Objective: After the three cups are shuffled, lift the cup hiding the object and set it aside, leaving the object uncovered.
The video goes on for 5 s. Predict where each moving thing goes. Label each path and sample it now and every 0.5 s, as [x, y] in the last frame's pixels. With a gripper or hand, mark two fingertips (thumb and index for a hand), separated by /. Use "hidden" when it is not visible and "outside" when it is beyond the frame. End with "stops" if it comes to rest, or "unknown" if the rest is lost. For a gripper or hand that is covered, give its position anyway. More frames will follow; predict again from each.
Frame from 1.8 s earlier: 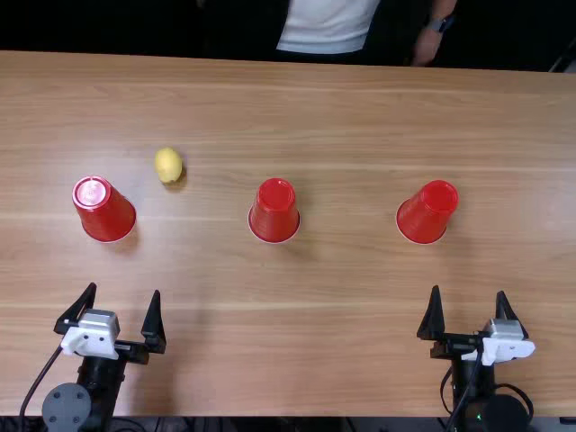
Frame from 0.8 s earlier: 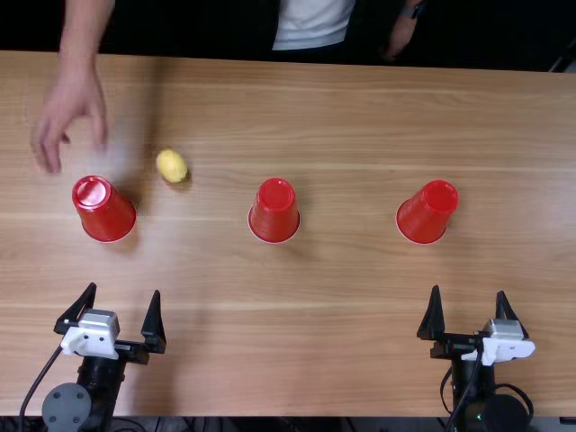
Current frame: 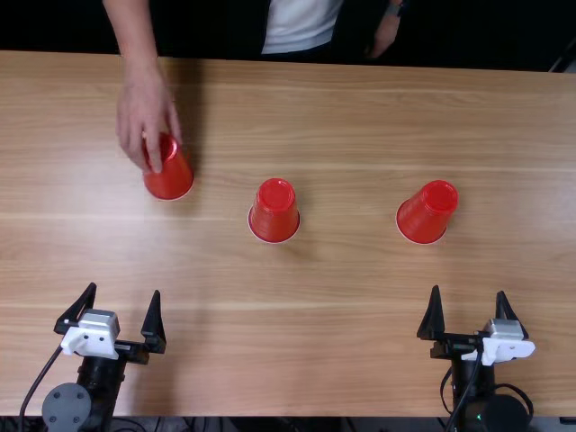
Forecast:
red plastic cup: [167, 167] [117, 206] [113, 209] [113, 209] [113, 209] [113, 209] [128, 204] [238, 170] [351, 177] [418, 214] [422, 216]
red plastic cup: [274, 212] [274, 212] [287, 217] [380, 251] [411, 208] [411, 208] [395, 213] [276, 249] [173, 244] [131, 209] [131, 211]
red plastic cup: [427, 212] [427, 212] [410, 208] [292, 177] [263, 219] stops
hand on the left: [179, 145]/[157, 172] [128, 185]/[99, 214] [280, 176]/[293, 190] [380, 209]/[398, 225] [416, 162]/[435, 173] [185, 141]/[168, 167] [130, 150]/[115, 175] [232, 117]/[231, 134] [343, 130]/[355, 142] [398, 153]/[416, 162] [302, 77]/[304, 89]
hand on the right: [370, 50]/[373, 58] [388, 52]/[399, 56] [402, 149]/[419, 180] [303, 139]/[291, 156] [254, 169]/[256, 187] [374, 117]/[377, 142] [390, 147]/[403, 176] [272, 199]/[274, 223] [171, 205]/[163, 223] [145, 146]/[133, 160] [290, 75]/[288, 89]

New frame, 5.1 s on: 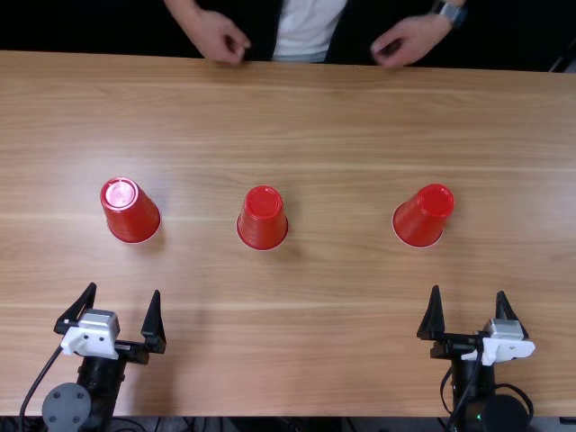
hand on the left: [248, 45]/[239, 61] [200, 38]/[195, 46] [181, 49]/[172, 56] [196, 49]/[190, 57] [215, 48]/[209, 56] [221, 48]/[215, 57] [223, 49]/[217, 59] stops
hand on the right: [373, 49]/[381, 63] [412, 33]/[414, 38] [361, 31]/[364, 39] [379, 44]/[378, 53] [401, 48]/[403, 56] [405, 54]/[402, 61] [408, 55]/[406, 62] [412, 56]/[413, 63] [413, 51]/[420, 58] [407, 58]/[421, 57] [413, 63]/[425, 57]
robot's left gripper: [99, 284]/[158, 291] [95, 284]/[155, 290] [71, 275]/[138, 278] [45, 272]/[120, 270] [39, 266]/[117, 265] [48, 260]/[122, 261] [54, 253]/[126, 254] stops
robot's right gripper: [437, 285]/[499, 290] [439, 285]/[502, 289] [468, 274]/[542, 279] [473, 269]/[549, 273] [467, 251]/[541, 253] [443, 241]/[510, 239] [432, 229]/[495, 228] [425, 201]/[485, 200] [413, 187]/[469, 186] [405, 192]/[458, 191] [403, 198]/[452, 197]

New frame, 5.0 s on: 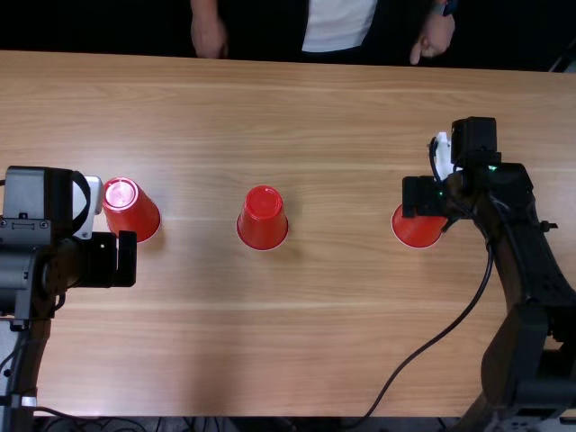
red plastic cup: [422, 216] [423, 218] [436, 198] [481, 223] [502, 242] [499, 248] [496, 253] hidden hidden [496, 253] [496, 253]
hand on the right: [413, 63]/[425, 57] [415, 62]/[426, 57] [411, 56]/[421, 59] [422, 60]/[430, 55] [425, 59]/[431, 52] [418, 53]/[424, 52] [412, 48]/[417, 51] [410, 47]/[414, 51] stops
robot's left gripper: [57, 250]/[128, 251] [57, 250]/[128, 251] [57, 250]/[128, 250] [57, 250]/[128, 250] [56, 252]/[127, 253] [53, 255]/[125, 255] [48, 263]/[122, 263] [38, 274]/[116, 274] [36, 302]/[114, 301] [39, 339]/[115, 337] [51, 345]/[121, 337]
robot's right gripper: [403, 198]/[452, 197] [412, 200]/[442, 199] [427, 181]/[460, 180] [484, 193]/[519, 198] [512, 232]/[546, 242] [502, 233]/[540, 244] [491, 229]/[540, 243] [457, 205]/[518, 208] [413, 251]/[475, 243] [422, 304]/[487, 296] [431, 336]/[500, 325]

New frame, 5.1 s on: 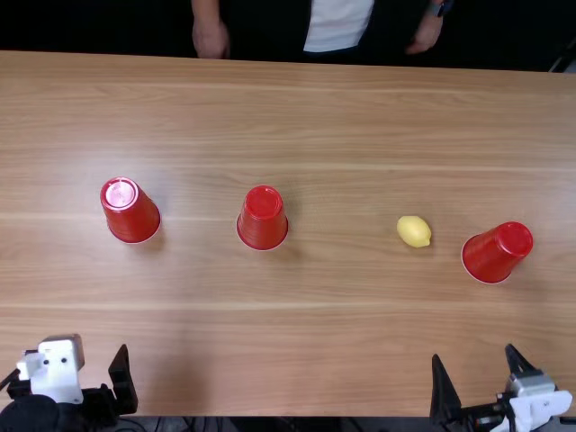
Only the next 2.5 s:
robot's left gripper: [55, 352]/[123, 344] [68, 348]/[131, 341] [71, 294]/[133, 290] [76, 290]/[137, 286] stops
robot's right gripper: [435, 352]/[505, 341] [428, 351]/[496, 342] [437, 291]/[509, 284] [417, 288]/[480, 282] stops

